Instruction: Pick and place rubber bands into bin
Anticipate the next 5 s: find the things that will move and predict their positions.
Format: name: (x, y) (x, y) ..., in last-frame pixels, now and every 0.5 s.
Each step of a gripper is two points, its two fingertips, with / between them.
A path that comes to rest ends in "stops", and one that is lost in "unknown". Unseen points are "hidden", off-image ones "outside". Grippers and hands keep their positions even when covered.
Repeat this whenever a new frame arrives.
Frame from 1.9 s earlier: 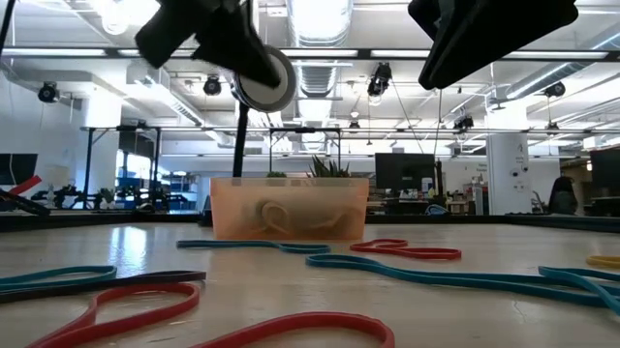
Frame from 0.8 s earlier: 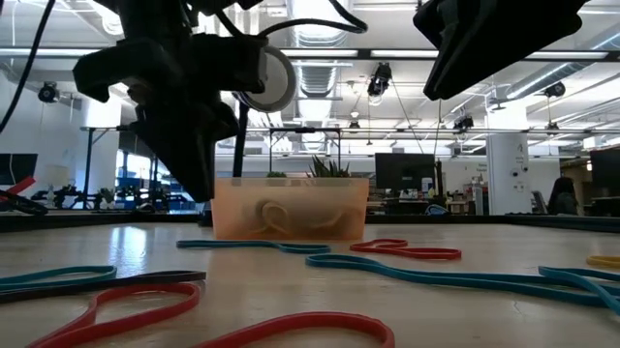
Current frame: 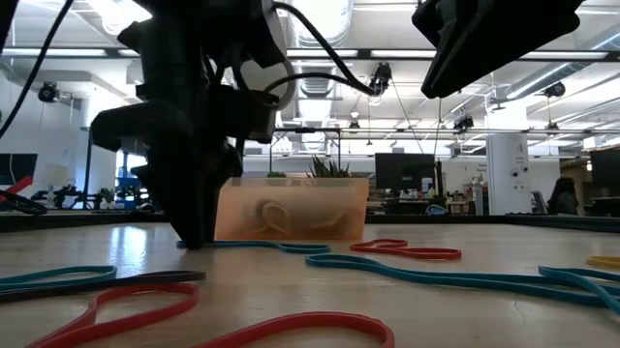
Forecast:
translucent orange bin: (292, 209) (282, 204) (275, 206) (270, 207) stops
teal rubber band: (254, 246) (254, 246) (256, 243) (263, 227) (271, 213) (268, 227) (265, 241) stops
robot's left gripper: (201, 253)/(192, 257) (193, 263)/(192, 263) (202, 246)/(202, 246) (218, 209)/(218, 209) (257, 111)/(257, 111) (266, 40)/(266, 40) (260, 102)/(260, 102) (288, 182)/(288, 182) (319, 165)/(319, 165) (249, 188)/(249, 188) (270, 178)/(270, 178)
robot's right gripper: (436, 94)/(429, 95) (436, 96)/(429, 98) (437, 97)/(430, 98) (438, 99)/(431, 100) (441, 105)/(434, 106) (443, 110)/(436, 111) (442, 114)/(435, 114) (442, 114)/(435, 115) (444, 119)/(437, 119) (446, 122)/(439, 122) (447, 124)/(439, 124)

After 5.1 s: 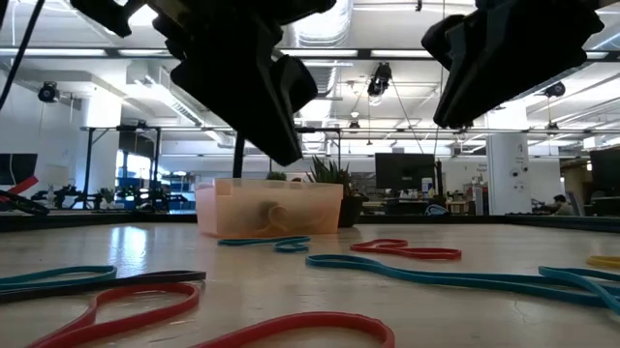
teal rubber band: (264, 244) (264, 244) (264, 244) (264, 243) (260, 243) (250, 235) (263, 186) (278, 127) (271, 182) (266, 215) (266, 215)
robot's left gripper: (291, 166)/(289, 165) (292, 198)/(271, 201) (299, 202)/(291, 213) (302, 231)/(296, 237) (285, 253)/(277, 257) (263, 241)/(263, 241) (294, 139)/(294, 139) (293, 80)/(293, 80) (266, 140)/(266, 142) (248, 135)/(248, 138) (178, 105)/(154, 94)
robot's right gripper: (447, 125)/(440, 125) (467, 162)/(460, 161) (464, 160)/(458, 159) (465, 162)/(459, 161) (467, 164)/(460, 163) (467, 164)/(460, 163) (467, 164)/(460, 163) (466, 164)/(459, 163) (466, 164)/(459, 163) (464, 162)/(457, 161) (443, 149)/(437, 148)

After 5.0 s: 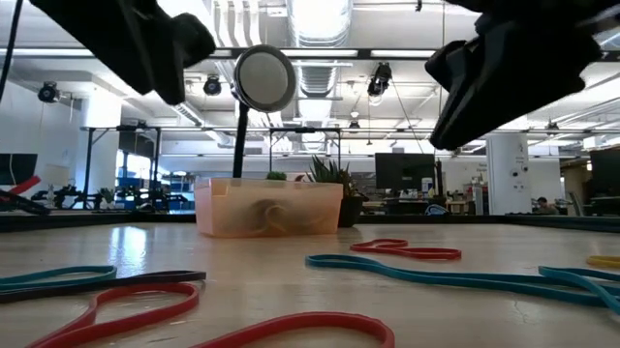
teal rubber band: (585, 285) (585, 285) (585, 285) (585, 285) (579, 284) (555, 258) (443, 144) (292, 93) (279, 132) (277, 155) (268, 181)
robot's left gripper: (178, 105)/(154, 94) (174, 94)/(151, 94) (175, 96)/(153, 97) (176, 100)/(156, 102) (176, 101)/(155, 103) (176, 101)/(155, 103) (175, 101)/(154, 104) (172, 104)/(151, 107) (149, 108)/(127, 110) (149, 110)/(127, 113) (144, 126)/(122, 132)
robot's right gripper: (443, 149)/(437, 148) (602, 150)/(576, 155) (588, 242)/(553, 237) (568, 274)/(510, 262) (547, 296)/(526, 291) (506, 220)/(506, 220) (381, 43)/(381, 43) (297, 13)/(297, 13) (288, 77)/(288, 77) (276, 94)/(276, 94) (267, 140)/(267, 139)

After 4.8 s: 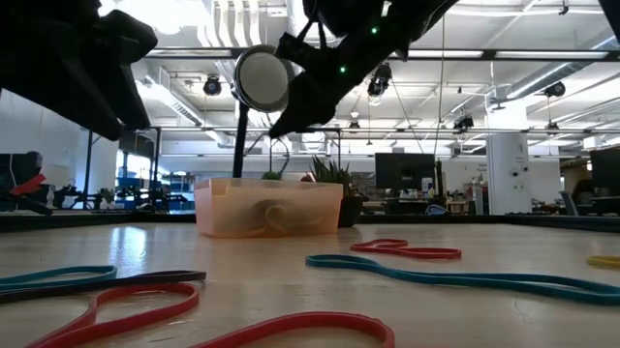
teal rubber band: (267, 175) (268, 190) (268, 205) (268, 214) stops
teal rubber band: (56, 277) (56, 277) (56, 277) (56, 277) (56, 277) (55, 277) (53, 249) (59, 243) (171, 165) (233, 137) (245, 167)
robot's left gripper: (144, 125)/(122, 130) (144, 126)/(122, 132) (97, 116)/(46, 103) (111, 176)/(61, 172) (124, 246)/(83, 256) (119, 272)/(83, 281) (86, 280)/(82, 281) (100, 269)/(100, 269) (205, 115)/(205, 115) (250, 44)/(250, 44) (248, 126)/(248, 126)
robot's right gripper: (271, 132)/(271, 132) (266, 138)/(269, 138) (323, 88)/(308, 106) (474, 58)/(439, 82) (548, 153)/(522, 156) (570, 202)/(548, 200) (576, 212)/(553, 209) (579, 215)/(558, 212) (582, 217)/(560, 214) (582, 218)/(561, 215) (583, 222)/(562, 218)

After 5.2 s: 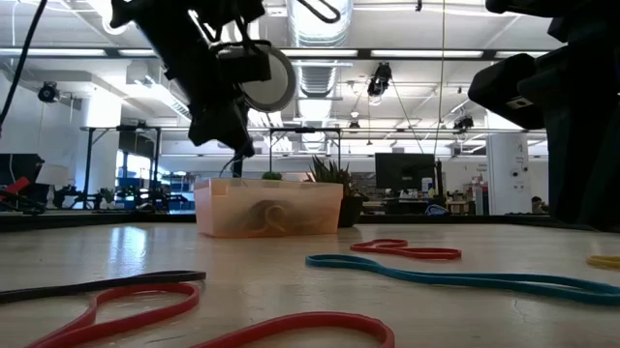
teal rubber band: (242, 189) (260, 216) stops
yellow rubber band: (604, 262) (604, 262) (604, 262) (605, 262) (609, 265) (609, 265) (609, 265) (595, 261) (557, 238) (421, 145) (361, 85)
robot's left gripper: (248, 149)/(248, 149) (253, 144)/(254, 151) (236, 123)/(231, 123) (198, 101)/(184, 99) (196, 126)/(186, 128) (201, 125)/(191, 128) stops
robot's right gripper: (584, 225)/(563, 221) (571, 224)/(552, 220) outside outside outside outside outside outside (523, 222)/(523, 222) (408, 79)/(408, 79) (350, 27)/(350, 27)

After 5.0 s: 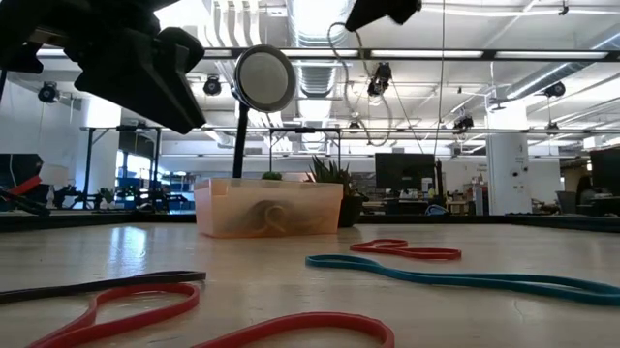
yellow rubber band: (361, 85) (306, 124) (290, 147) (278, 174) (274, 217) stops
black rubber band: (103, 285) (103, 285) (103, 285) (103, 285) (103, 285) (103, 285) (103, 285) (105, 284) (114, 273) (184, 199) (271, 111)
red rubber band: (115, 316) (115, 316) (115, 316) (115, 316) (115, 316) (115, 316) (118, 316) (130, 313) (140, 310) stops
robot's left gripper: (201, 124)/(191, 126) (147, 146)/(133, 145) (114, 135)/(96, 132) (115, 137)/(98, 132) (130, 129)/(115, 125) (140, 75)/(110, 57) (130, 269)/(81, 275) (158, 296)/(126, 304) (153, 296)/(153, 297) (225, 117)/(225, 117) (263, 15)/(263, 15)
robot's right gripper: (350, 27)/(350, 27) (307, 72)/(307, 72) (288, 93)/(288, 93) (286, 111)/(287, 111) (290, 118)/(293, 124) (376, 114)/(360, 124) (460, 166)/(439, 169) (491, 231)/(476, 230) (493, 236)/(477, 234) stops

